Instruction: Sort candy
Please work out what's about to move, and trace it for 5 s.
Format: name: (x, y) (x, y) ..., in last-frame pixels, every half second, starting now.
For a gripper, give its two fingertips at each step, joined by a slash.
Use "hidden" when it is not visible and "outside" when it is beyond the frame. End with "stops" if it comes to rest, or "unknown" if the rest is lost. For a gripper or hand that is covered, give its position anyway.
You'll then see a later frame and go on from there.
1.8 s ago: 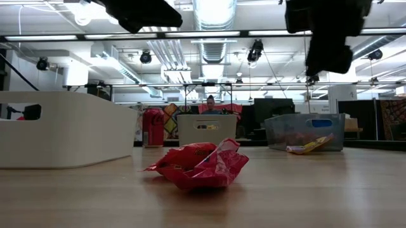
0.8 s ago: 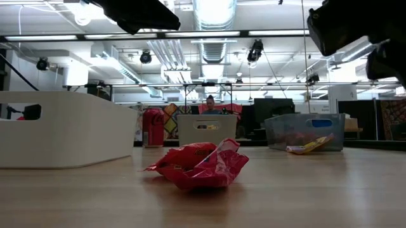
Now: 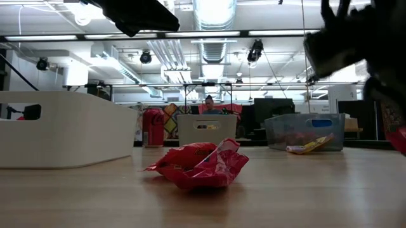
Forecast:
small red candy packet: (401, 141) (312, 103) (222, 65) (149, 43) (124, 69) hidden hidden hidden hidden hidden hidden
robot's left gripper: (177, 26)/(176, 24) (177, 24)/(177, 21) (156, 5)/(155, 2) (126, 8)/(126, 6) (120, 16)/(120, 14) (121, 17)/(121, 15) (124, 28)/(125, 27) (136, 39)/(136, 37) (167, 42)/(168, 36) (187, 74)/(190, 60) (200, 94)/(203, 82)
robot's right gripper: outside (270, 50)/(270, 51) (196, 20)/(196, 22) (146, 38)/(147, 39) (118, 60)/(120, 61) (114, 78)/(121, 81) (128, 58)/(134, 61) (230, 46)/(226, 53) (297, 60)/(289, 67) (403, 49)/(384, 61) outside

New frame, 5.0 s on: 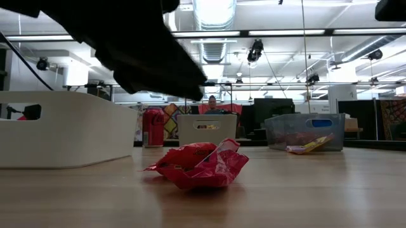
orange-red candy packet: (185, 160) (185, 160) (187, 164) (203, 136) (221, 69) (229, 48) (234, 41) (235, 44) (246, 68) (264, 75) (282, 83)
crinkled crimson candy packet: (208, 167) (208, 167) (214, 164) (217, 165) stops
robot's left gripper: (200, 94)/(203, 82) (202, 126)/(205, 122) (199, 163)/(202, 160) (206, 152)/(207, 152) (228, 47)/(228, 47) (247, 28)/(247, 28) (248, 26)/(248, 26) (249, 28)/(249, 28) (237, 47)/(239, 40) (206, 22)/(204, 14) (197, 10)/(196, 1)
robot's right gripper: outside outside outside outside (327, 24)/(314, 29) (277, 48)/(268, 44) (263, 51)/(258, 46) (261, 50)/(261, 50) (270, 70)/(270, 70) (282, 69)/(282, 69) (294, 80)/(294, 80)

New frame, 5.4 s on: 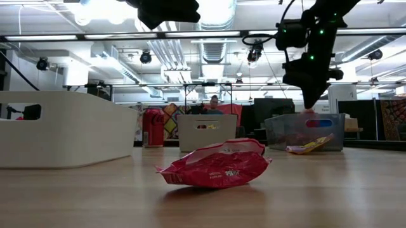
orange-red candy packet: (311, 122) (315, 136) stops
crinkled crimson candy packet: (218, 165) (218, 165) (218, 165) (218, 165) (218, 165) (215, 161) (211, 137) (222, 55) (227, 26) stops
robot's left gripper: (198, 18)/(197, 10) (188, 40)/(187, 33) (183, 28)/(182, 17) (176, 17)/(172, 4) (172, 24)/(168, 11) (172, 25)/(168, 13) (181, 33)/(178, 24) (187, 6)/outside (207, 9)/outside (208, 20)/(209, 1) (209, 23)/(211, 7)
robot's right gripper: (307, 106)/(308, 106) (295, 99)/(299, 99) (292, 70)/(293, 74) (297, 29)/(289, 41) (269, 93)/(258, 99) (256, 173)/(244, 171) (243, 168)/(242, 168) (245, 88)/(245, 88) (233, 51)/(233, 52) stops

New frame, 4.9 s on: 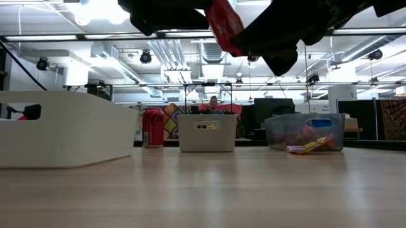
crinkled crimson candy packet: (225, 23) (224, 25) (223, 27) (170, 56) (99, 87) hidden hidden hidden hidden hidden hidden
yellow candy packet: (310, 146) (310, 146) (310, 146) (310, 146) (310, 146) (310, 146) (310, 146) (310, 146) (309, 146) (307, 148) (301, 144)
robot's left gripper: (209, 24)/(212, 7) (210, 19)/(211, 9) (211, 16)/(211, 15) (179, 36)/(179, 36) (82, 73)/(82, 73) (78, 104)/(77, 105) (82, 96)/(78, 97) (95, 83)/(87, 86) (127, 49)/(118, 51) (144, 48)/(137, 51) (146, 55)/(140, 57)
robot's right gripper: (232, 48)/(232, 49) (230, 51)/(230, 51) (228, 46)/(227, 55) (230, 28)/(228, 50) (230, 30)/(228, 51) (237, 23)/(236, 53) (290, 76)/(293, 86) (311, 116)/(319, 117) (319, 139)/(333, 138) (311, 147)/(320, 147) (311, 142)/(311, 142)

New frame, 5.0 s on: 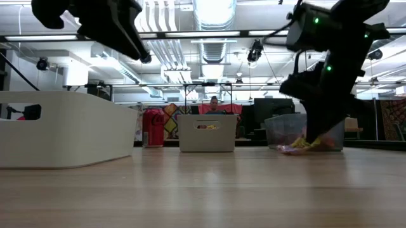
yellow candy packet: (301, 144) (285, 120) (302, 140) (308, 148) (308, 149) (306, 149) (299, 150) (282, 139) (250, 110) (223, 90) (215, 106)
robot's left gripper: (146, 55)/(140, 57) (119, 56)/(112, 53) (91, 22)/(83, 14) (100, 1)/outside outside (138, 9)/(133, 6) (140, 11)/(136, 9) (147, 19)/(144, 17) (142, 24)/(140, 24) (140, 27)/(138, 28) (133, 33)/(131, 33)
robot's right gripper: (311, 142)/(311, 142) (283, 106)/(283, 106) (268, 92)/(268, 92) (312, 118)/(311, 119) (320, 131)/(317, 130) (308, 142)/(310, 143) (309, 157)/(310, 157) (307, 160)/(307, 160) (264, 105)/(264, 105) (229, 85)/(229, 85) (215, 107)/(215, 107)

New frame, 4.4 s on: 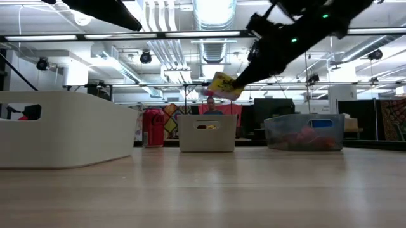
yellow candy packet: (225, 87) (216, 103) (208, 119) (206, 124) (206, 126) stops
robot's left gripper: (140, 27)/(138, 27) (135, 32)/(133, 32) (130, 36)/(128, 36) (130, 37)/(128, 38) (127, 15)/(124, 14) (126, 10)/(124, 9) (127, 9)/(124, 10) (127, 8)/(124, 11) (127, 8)/(124, 11) (127, 8)/(124, 10) (131, 8)/(128, 6)
robot's right gripper: (234, 85)/(234, 85) (215, 100)/(215, 100) (213, 115)/(213, 115) (213, 104)/(213, 102) (248, 60)/(248, 68) (313, 46)/(313, 61) outside outside outside outside (301, 85)/(304, 88)

